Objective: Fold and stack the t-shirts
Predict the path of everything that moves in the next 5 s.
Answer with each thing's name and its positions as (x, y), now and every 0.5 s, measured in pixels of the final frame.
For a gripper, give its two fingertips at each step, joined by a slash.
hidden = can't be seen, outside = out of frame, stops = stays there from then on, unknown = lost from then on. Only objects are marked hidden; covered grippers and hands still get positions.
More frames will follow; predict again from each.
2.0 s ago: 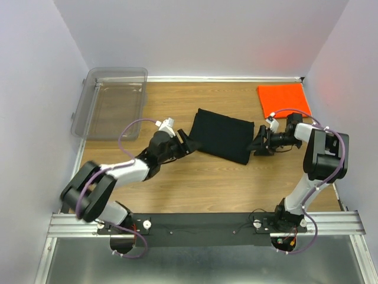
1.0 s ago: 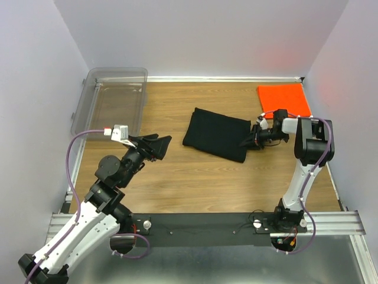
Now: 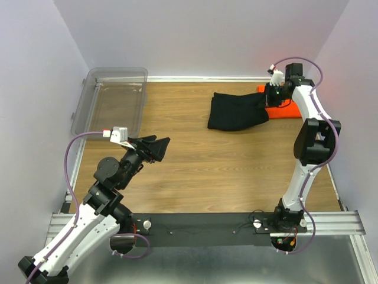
folded black t-shirt: (237, 111) (248, 99) (254, 98) (264, 96) (269, 95) (272, 95) (273, 93) (272, 91) (270, 88) (273, 88) (275, 89)
robot's right gripper: (258, 107)/(258, 107) (267, 92)/(267, 92) (272, 90)/(272, 90) (282, 89)/(282, 89) (286, 86)/(286, 86) (289, 86)/(289, 86) (290, 83)/(290, 83) (288, 79)/(288, 79) (285, 75)/(285, 75) (288, 74)/(288, 74) (292, 74)/(292, 74)

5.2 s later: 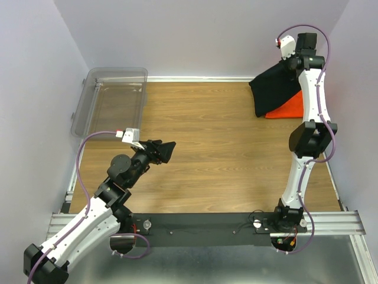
folded black t-shirt: (275, 89) (274, 91) (276, 94) (277, 98) stops
robot's left gripper: (162, 140)/(174, 142) (161, 140)/(174, 142) (161, 140)/(174, 142) (162, 141)/(175, 142) (163, 137)/(176, 138) (163, 137)/(177, 139) (165, 139)/(179, 140) (166, 139)/(179, 141) (166, 125)/(181, 128) (144, 116)/(162, 116) (120, 112)/(142, 114)
robot's right gripper: (293, 74)/(293, 74) (292, 76)/(293, 76) (287, 80)/(299, 73) (266, 101)/(272, 98) (264, 101)/(264, 101) (288, 96)/(288, 96) (300, 100)/(300, 100) (302, 107)/(302, 107) (297, 99)/(299, 99) (277, 116)/(297, 111) (292, 114)/(313, 120)

